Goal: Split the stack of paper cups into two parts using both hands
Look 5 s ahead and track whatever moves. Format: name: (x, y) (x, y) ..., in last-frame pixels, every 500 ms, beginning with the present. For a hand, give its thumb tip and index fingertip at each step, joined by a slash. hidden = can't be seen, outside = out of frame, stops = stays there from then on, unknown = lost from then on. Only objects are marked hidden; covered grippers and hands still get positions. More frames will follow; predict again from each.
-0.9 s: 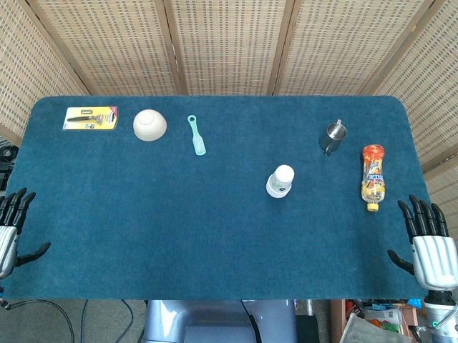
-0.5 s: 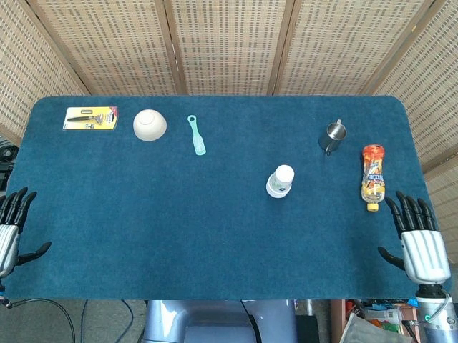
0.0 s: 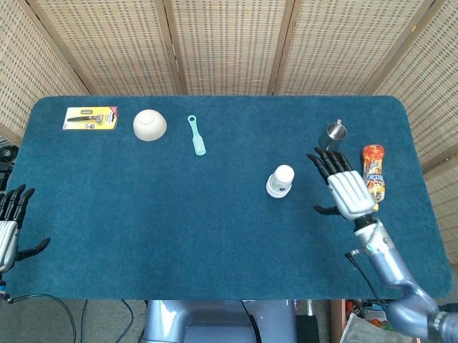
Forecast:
paper cups with blue flower: (281, 180) (281, 180) (281, 180) (280, 182) (264, 182) (248, 181) (236, 180) (226, 183) (228, 184) (229, 185) (232, 184)
paper cups with green print: (280, 183) (280, 183) (280, 183) (278, 184) (259, 184) (241, 184) (227, 184) (217, 186) stops
left robot hand: (49, 239)/(34, 189) (47, 237)/(30, 187) (46, 236)/(29, 186) (47, 236)/(30, 186) (62, 223)/(51, 172) (119, 202)/(122, 166) (174, 194)/(186, 169) (193, 190)/(203, 170) (196, 191)/(204, 175) stops
right robot hand: (314, 207)/(308, 155) (294, 200)/(287, 156) (281, 193)/(276, 160) (278, 191)/(276, 166) (263, 190)/(266, 164) (250, 186)/(256, 161) (240, 184)/(247, 161) (230, 186)/(238, 164) (233, 187)/(240, 165) stops

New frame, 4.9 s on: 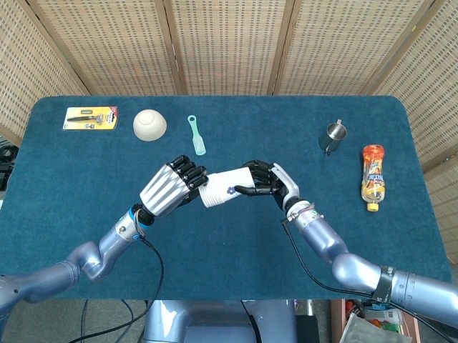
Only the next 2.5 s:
paper cups with blue flower: (230, 185) (237, 178) (256, 170) (263, 184) (242, 209) (233, 196)
paper cups with green print: (221, 188) (209, 186) (152, 185) (121, 186) (137, 177) (148, 174)
left robot hand: (200, 190)/(208, 179) (187, 189)/(193, 177) (137, 187)/(145, 172) (111, 185)/(118, 171) (106, 184)/(114, 154) (84, 199)/(74, 150)
right robot hand: (235, 188)/(242, 166) (241, 181)/(249, 160) (259, 172)/(269, 154) (265, 187)/(275, 167) (266, 203)/(275, 162) (307, 208)/(315, 154)

